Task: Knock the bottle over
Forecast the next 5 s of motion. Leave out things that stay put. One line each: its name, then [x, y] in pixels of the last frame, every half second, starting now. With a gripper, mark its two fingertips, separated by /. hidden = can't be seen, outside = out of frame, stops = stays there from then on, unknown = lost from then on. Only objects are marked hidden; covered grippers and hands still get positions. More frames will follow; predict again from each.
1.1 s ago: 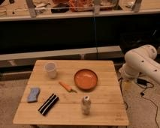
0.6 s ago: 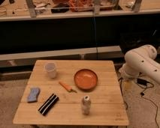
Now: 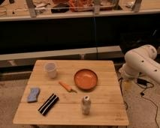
robot's right gripper: [123, 92]/[118, 74] [123, 92]/[118, 74] [118, 94]/[112, 76] [112, 95]/[106, 78] [110, 97]/[103, 79] [107, 98]/[100, 81] [104, 100]/[95, 83] [101, 100]/[92, 85] [99, 102]/[89, 86] [93, 98]/[88, 91] [87, 99]/[86, 98]

